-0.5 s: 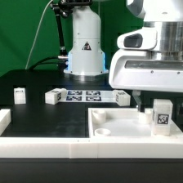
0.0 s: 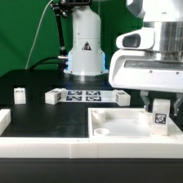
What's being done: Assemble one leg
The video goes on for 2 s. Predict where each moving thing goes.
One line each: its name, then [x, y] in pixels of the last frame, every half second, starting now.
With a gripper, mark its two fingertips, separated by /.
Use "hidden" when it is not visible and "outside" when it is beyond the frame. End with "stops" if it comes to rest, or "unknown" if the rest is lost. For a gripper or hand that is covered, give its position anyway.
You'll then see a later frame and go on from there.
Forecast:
gripper: [153, 111]/[169, 112] [153, 111]/[167, 114] [158, 111]/[164, 115] [161, 111]/[160, 115] [159, 109]/[160, 117]

